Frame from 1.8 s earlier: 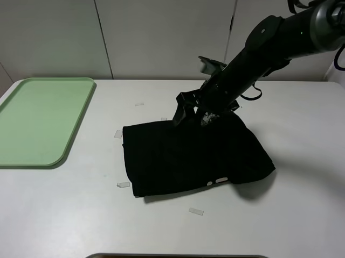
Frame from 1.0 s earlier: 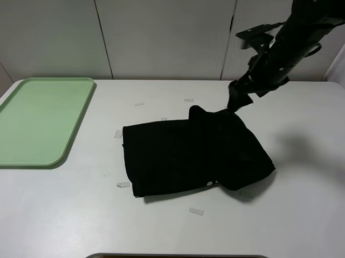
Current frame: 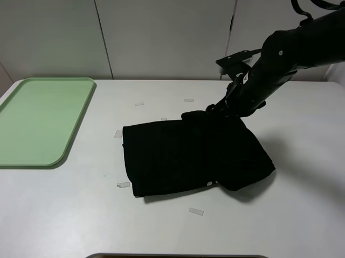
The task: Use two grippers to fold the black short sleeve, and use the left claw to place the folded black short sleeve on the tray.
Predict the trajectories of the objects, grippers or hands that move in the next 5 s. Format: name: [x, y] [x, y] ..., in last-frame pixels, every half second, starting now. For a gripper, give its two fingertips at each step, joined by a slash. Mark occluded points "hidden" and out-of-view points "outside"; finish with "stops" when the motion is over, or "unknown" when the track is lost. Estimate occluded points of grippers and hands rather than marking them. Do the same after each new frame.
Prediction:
right gripper: [206, 112]/[210, 115] [185, 130]/[190, 133] [168, 131]/[172, 134] [170, 131]/[175, 135] [172, 129]/[176, 132] [175, 120]/[179, 124] [181, 112]/[185, 117] [177, 113]/[182, 118] [165, 123]/[170, 127] [162, 121]/[166, 127] [209, 71]/[213, 75]

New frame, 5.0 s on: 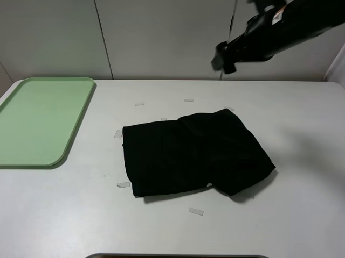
left gripper: outside outside outside outside outside outside outside outside outside [63, 137]/[21, 150] [91, 140]/[53, 153]

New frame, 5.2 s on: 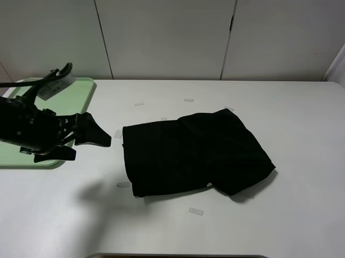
black short-sleeve shirt: [196, 154] [196, 154] [188, 154] [173, 155] [159, 155] [159, 153] [164, 150] [186, 159] [197, 160] [207, 157] [217, 153]
left gripper: [111, 142]/[75, 155] [133, 148]/[100, 160] [137, 146]/[111, 157] [124, 141]/[108, 149] [111, 136]/[106, 141] [124, 126]/[120, 130] [145, 116]/[141, 119] [173, 124]/[169, 128] [186, 130]/[182, 133] [207, 130]/[203, 133] [235, 125]/[230, 128]

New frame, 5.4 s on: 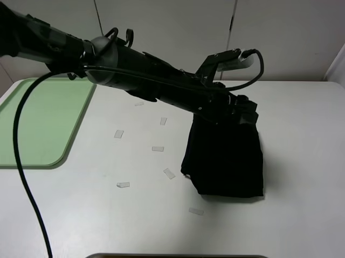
left gripper: [254, 121]/[250, 124] [281, 124]/[251, 130] [313, 159]/[281, 166] [297, 112]/[269, 125] [219, 71]/[211, 88] [204, 87]/[195, 100] [190, 82]/[181, 94] [194, 88]/[183, 102] [194, 87]/[182, 97] [183, 96]/[174, 105] [190, 107]/[182, 115]

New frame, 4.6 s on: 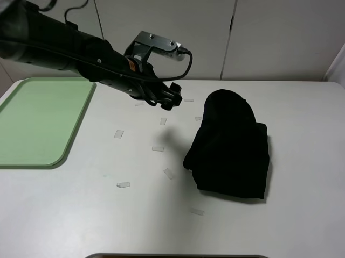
left gripper: [181, 99]/[172, 107] [196, 108]/[187, 117] [224, 113]/[216, 122] [239, 114]/[231, 123] [233, 110]/[225, 119] [227, 105]/[219, 115] [224, 105]/[216, 115] [229, 115]/[221, 123] [248, 128]/[240, 136] [252, 138]/[243, 146] [247, 147]/[238, 155]

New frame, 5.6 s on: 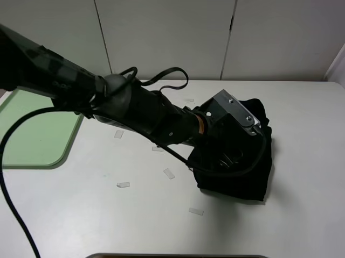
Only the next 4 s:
black short-sleeve shirt: [232, 152] [233, 152] [233, 152] [233, 152] [233, 152] [233, 152] [233, 152] [227, 152] [188, 141]
left gripper: [242, 158]/[232, 167] [244, 159]/[234, 169] [211, 121]/[203, 130] [213, 125]/[193, 130] [221, 137]/[191, 139] [224, 141]/[195, 144] [222, 138]/[201, 142] [214, 135]/[209, 139] [183, 123]/[178, 126]

